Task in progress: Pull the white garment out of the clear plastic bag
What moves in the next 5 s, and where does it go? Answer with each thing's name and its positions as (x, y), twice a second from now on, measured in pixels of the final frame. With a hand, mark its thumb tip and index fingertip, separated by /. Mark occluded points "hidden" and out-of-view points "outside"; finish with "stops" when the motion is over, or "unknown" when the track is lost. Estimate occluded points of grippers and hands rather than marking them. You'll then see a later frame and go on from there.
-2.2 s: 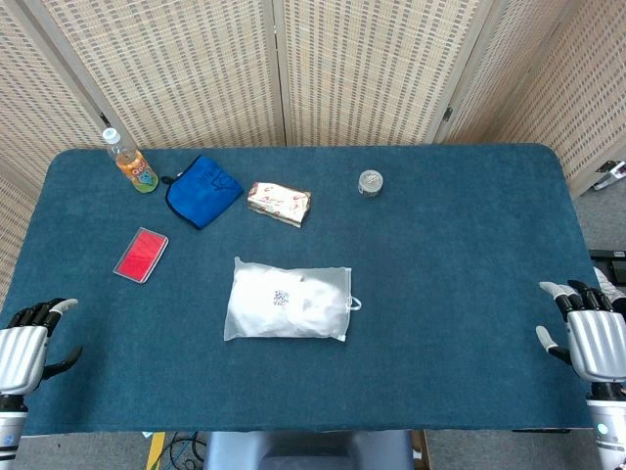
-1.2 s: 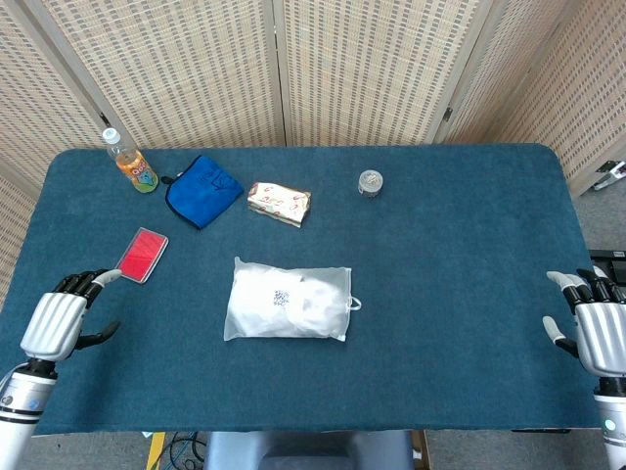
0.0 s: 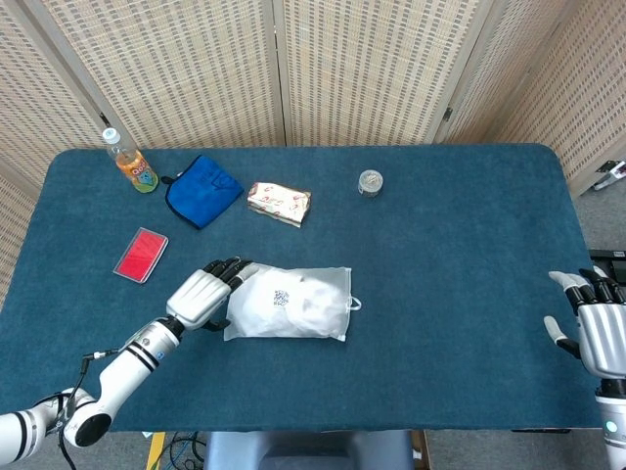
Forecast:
clear plastic bag: (289, 302) (289, 302) (289, 300) (287, 298) (291, 303) (298, 301) (305, 297) (307, 299) (309, 301) stops
white garment: (291, 303) (291, 303) (291, 301) (290, 299) (293, 304) (302, 302) (309, 298) (311, 300) (313, 302) stops
left hand: (230, 322)/(258, 268) (247, 330)/(273, 278) (255, 327)/(280, 284) (248, 324)/(263, 288) (246, 321)/(265, 286) (250, 319)/(270, 281) (254, 316)/(273, 276) (256, 318)/(276, 278) (259, 321)/(281, 281) stops
right hand: (547, 318)/(550, 273) (551, 321)/(554, 276) (552, 321)/(556, 277) (543, 321)/(545, 277) (480, 316)/(469, 284) (429, 314)/(416, 287) (388, 308)/(375, 285) (375, 303)/(363, 277) (366, 303)/(353, 275) (360, 305)/(345, 276) (355, 305)/(340, 276)

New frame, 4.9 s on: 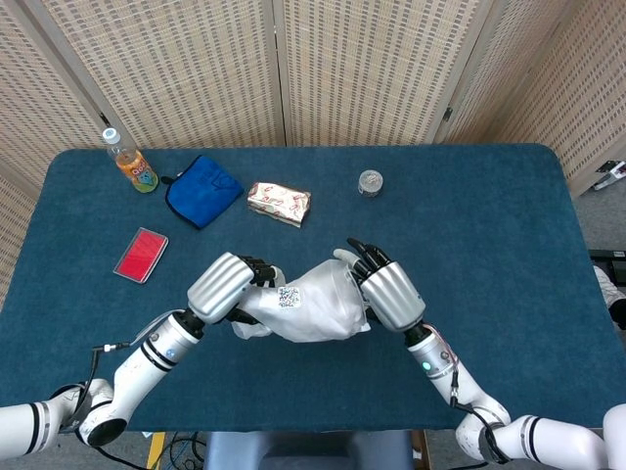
clear plastic bag: (307, 304) (306, 307) (304, 310) (308, 310) (311, 314) stops
left hand: (259, 322)/(283, 281) (255, 324)/(280, 283) (255, 324)/(278, 281) (247, 320)/(268, 280) (218, 328)/(229, 304) (237, 353)/(251, 338) (267, 336)/(269, 335) (271, 335)/(273, 334) stops
right hand: (355, 305)/(340, 276) (359, 303)/(346, 276) (366, 302)/(358, 276) (368, 304)/(360, 279) (366, 303)/(357, 279) stops

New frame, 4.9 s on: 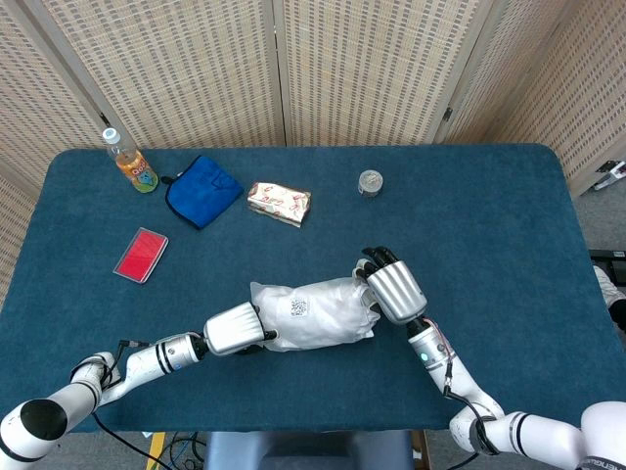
clear plastic bag: (312, 315) (308, 313) (296, 311) (274, 307) (251, 298) (244, 294) (244, 293) (248, 290) stops
white garment: (318, 314) (316, 312) (313, 312) (326, 304) (349, 289) (383, 286) (379, 294) (374, 297) (374, 298) (382, 296) (390, 296)
left hand: (275, 335)/(276, 333) (269, 334)/(270, 332) (250, 324)/(251, 322) (223, 317)/(226, 310) (191, 319)/(199, 301) (182, 318)/(190, 296) (181, 317)/(189, 294) (178, 320)/(193, 271) (154, 315)/(161, 254) (141, 320)/(143, 253) (127, 333)/(119, 265)
right hand: (365, 300)/(355, 277) (365, 299)/(355, 277) (368, 302)/(359, 280) (404, 287)/(395, 265) (449, 258)/(442, 238) (477, 249)/(471, 228) (448, 267)/(440, 246) (427, 290)/(404, 237) (439, 299)/(414, 229) (443, 309)/(425, 246) (476, 311)/(469, 258)

